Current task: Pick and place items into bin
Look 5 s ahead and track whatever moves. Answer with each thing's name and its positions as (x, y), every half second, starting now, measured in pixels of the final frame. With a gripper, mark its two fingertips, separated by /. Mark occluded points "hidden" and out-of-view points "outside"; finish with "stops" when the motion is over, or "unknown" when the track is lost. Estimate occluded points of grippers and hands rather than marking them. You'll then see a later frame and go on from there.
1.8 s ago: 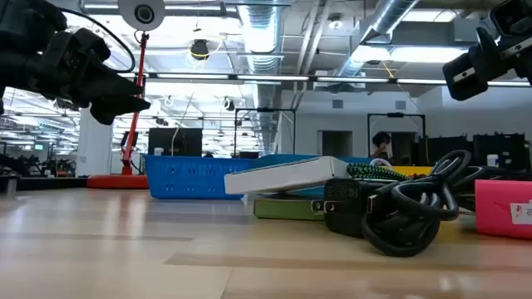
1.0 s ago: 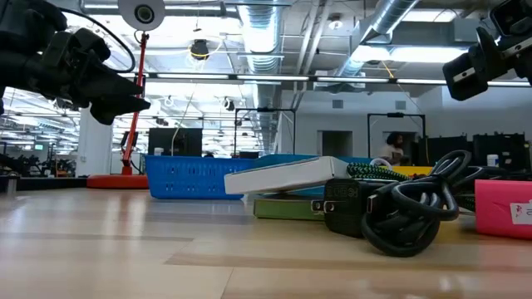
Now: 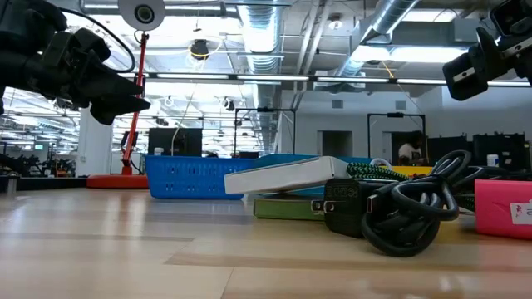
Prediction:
robot's right gripper: (526, 6)/(481, 33) (526, 6)/(481, 33) (526, 6)/(481, 33) (525, 6)/(481, 33) (525, 6)/(481, 33) (482, 12)/(450, 30) outside/(429, 8) outside/(421, 17) (425, 24)/(410, 45) (425, 58)/(410, 78) (405, 51)/(389, 69)

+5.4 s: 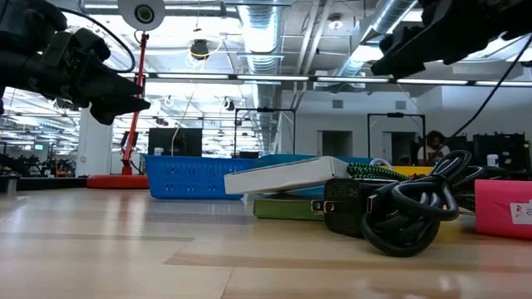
robot's left gripper: (149, 105)/(142, 92) (149, 105)/(142, 92) (149, 105)/(142, 92) (150, 106)/(144, 94) (152, 101)/(149, 90) (149, 34)/(134, 12) (171, 52)/(160, 40) (200, 80)/(190, 92) (205, 107)/(186, 128) (208, 135)/(189, 170) (223, 153)/(205, 197)
robot's right gripper: (391, 62)/(371, 71) (373, 67)/(353, 73) (369, 49)/(359, 56) (386, 17)/(382, 28) (391, 22)/(390, 30) (392, 21)/(392, 29) (391, 24)/(393, 30) (393, 29)/(395, 34) (395, 32)/(396, 36) (418, 18)/(414, 24) (430, 10)/(423, 17)

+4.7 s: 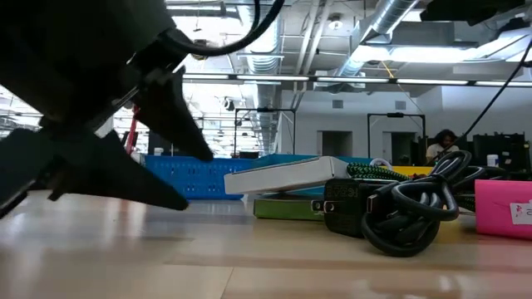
white card reader box: (288, 175) (288, 175) (288, 175) (288, 175) (288, 175) (288, 175) (288, 175) (288, 175) (289, 173) (291, 170) (293, 165)
robot's left gripper: (211, 157)/(189, 199) (223, 153)/(205, 198) (234, 170)/(210, 215) (241, 167)/(222, 209) (247, 166)/(227, 208) (253, 166)/(234, 207) (253, 167)/(234, 209) (253, 168)/(234, 209) (248, 179)/(237, 202) (247, 179)/(241, 193) (244, 171)/(241, 179)

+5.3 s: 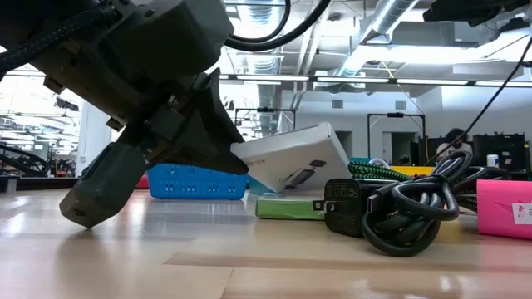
white card reader box: (293, 159) (286, 141) (268, 112) (239, 93) (210, 74) (211, 66) (235, 38) (228, 75) (214, 106) (196, 128) (180, 158)
blue perforated basket: (199, 177) (199, 177) (199, 177) (199, 177) (199, 177) (199, 177) (199, 177) (199, 177) (199, 177) (192, 176) (179, 176)
robot's left gripper: (241, 161)/(239, 168) (240, 135)/(239, 141) (227, 103)/(228, 108) (202, 62)/(204, 65) (172, 64)/(173, 67) (176, 57)/(177, 58) (194, 18)/(193, 18) (191, 61)/(190, 61) (180, 85)/(178, 83) stops

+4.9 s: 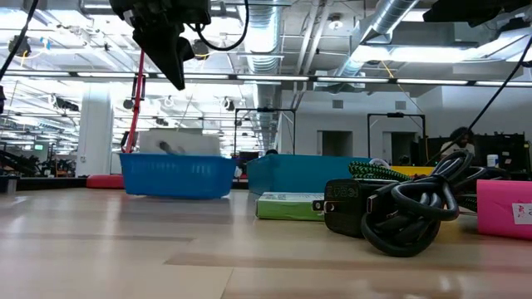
robot's left gripper: (182, 87)/(179, 84) (186, 87)/(184, 85) (213, 65)/(211, 60) (210, 88)/(207, 83) (232, 33)/(224, 19) outside outside stops
robot's right gripper: (432, 11)/(424, 18) (433, 12)/(424, 19) (438, 16)/(427, 23) (443, 15)/(430, 23) (468, 15)/(443, 29) (492, 43)/(453, 58) outside/(480, 80) outside/(473, 105) (496, 142)/(439, 146) (474, 147)/(423, 153) (487, 174)/(435, 178)

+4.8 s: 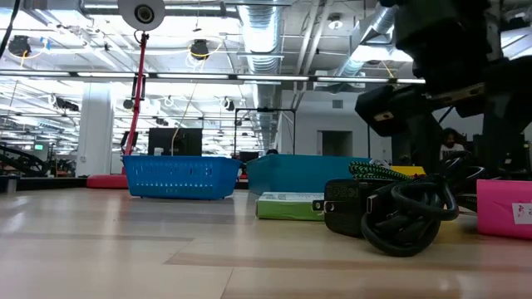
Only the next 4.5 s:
black coiled cable: (417, 204) (422, 207) (382, 151) (341, 95) (296, 63) (291, 105) (292, 138) hidden hidden hidden
robot's left gripper: outside outside outside outside outside outside outside (196, 5)/outside (192, 23)/(192, 18) (194, 21)/(193, 16)
robot's right gripper: (487, 170)/(433, 175) (471, 172)/(445, 175) (464, 155)/(445, 157) (419, 82)/(405, 85) (331, 54)/(326, 54) (313, 96)/(314, 97) (307, 136)/(309, 138) (318, 135)/(321, 138) (345, 91)/(338, 100) (347, 72)/(331, 82)

